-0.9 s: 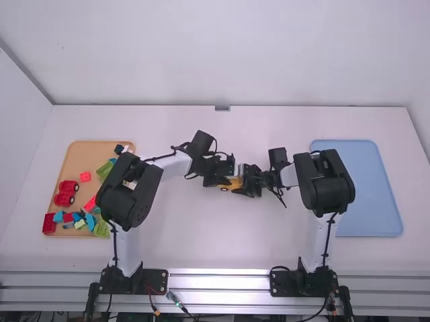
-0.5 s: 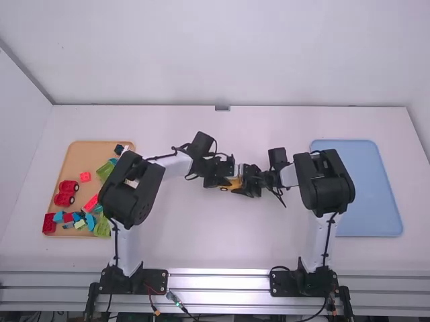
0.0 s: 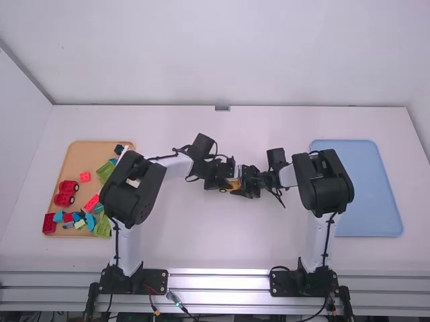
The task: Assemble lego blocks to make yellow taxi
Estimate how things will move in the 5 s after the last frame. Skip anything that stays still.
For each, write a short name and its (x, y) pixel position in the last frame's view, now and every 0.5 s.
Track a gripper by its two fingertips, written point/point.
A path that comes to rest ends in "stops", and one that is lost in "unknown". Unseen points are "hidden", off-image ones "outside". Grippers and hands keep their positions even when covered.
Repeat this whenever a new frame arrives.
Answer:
yellow lego taxi: (229, 183) (227, 184) (227, 184) (227, 184) (227, 184) (227, 184) (228, 184) (228, 184) (227, 184) (227, 184) (239, 171)
robot's left gripper: (232, 179)/(231, 188) (219, 173)/(217, 197) (214, 165)/(213, 188) (218, 157)/(215, 180) (223, 159)/(222, 182) (223, 172)/(223, 172) (228, 176)/(228, 176) (231, 175)/(231, 175) (231, 175)/(231, 175) (216, 163)/(218, 167) (188, 145)/(203, 162)
robot's right gripper: (230, 192)/(231, 178) (229, 193)/(229, 179) (229, 193)/(229, 179) (229, 193)/(229, 179) (229, 193)/(229, 179) (229, 193)/(229, 179) (229, 193)/(229, 179) (229, 193)/(229, 179) (229, 193)/(229, 179) (229, 193)/(229, 179) (235, 184)/(238, 171)

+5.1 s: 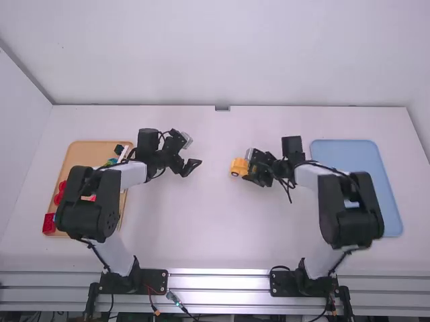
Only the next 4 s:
yellow lego taxi: (243, 168) (328, 151) (347, 169) (350, 182) (350, 183) hidden (350, 183) stops
robot's left gripper: (187, 145)/(201, 162) (181, 140)/(198, 157) (175, 137)/(194, 152) (170, 144)/(190, 157) (157, 117)/(182, 133) (135, 109)/(163, 122) (124, 137)/(145, 140) (132, 168)/(140, 168) (140, 185)/(140, 185)
robot's right gripper: (243, 176)/(247, 162) (322, 160)/(337, 152) (345, 177)/(360, 176) (337, 174)/(365, 175) (323, 144)/(357, 137) (303, 134)/(338, 124) (308, 154)/(331, 153) (307, 178)/(316, 178) (308, 185)/(309, 185)

